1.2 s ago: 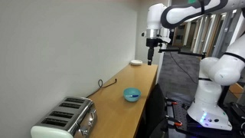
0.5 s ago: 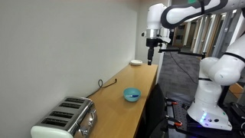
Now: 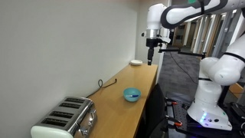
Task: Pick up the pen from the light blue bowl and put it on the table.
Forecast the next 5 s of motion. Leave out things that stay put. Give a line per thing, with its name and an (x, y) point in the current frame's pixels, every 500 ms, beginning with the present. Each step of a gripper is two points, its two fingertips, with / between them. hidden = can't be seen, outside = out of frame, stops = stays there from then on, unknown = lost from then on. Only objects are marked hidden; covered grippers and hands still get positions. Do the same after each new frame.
white pen with blue cap: (132, 96) (132, 96) (132, 96) (132, 96) (132, 96) (132, 96) (132, 96) (132, 96) (132, 93) (134, 87) (133, 81)
gripper: (150, 61)/(149, 65) (143, 70)/(142, 74) (139, 78)/(139, 82) (133, 85)/(133, 89) (129, 89)/(130, 94) (130, 92)/(131, 97) (130, 95)/(131, 99) (131, 97)/(131, 98) (130, 95)/(130, 96) (134, 87)/(134, 88) (132, 82)/(132, 82)

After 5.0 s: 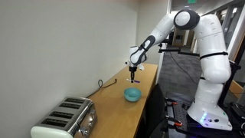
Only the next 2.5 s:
white pen with blue cap: (133, 81) (127, 79) (124, 80) (122, 84) (119, 87) (118, 87)
gripper: (132, 82)/(132, 82) (125, 80)/(125, 81) (123, 80)/(123, 81) (121, 86)/(122, 87) (118, 87)/(119, 88) (117, 82)/(118, 85)

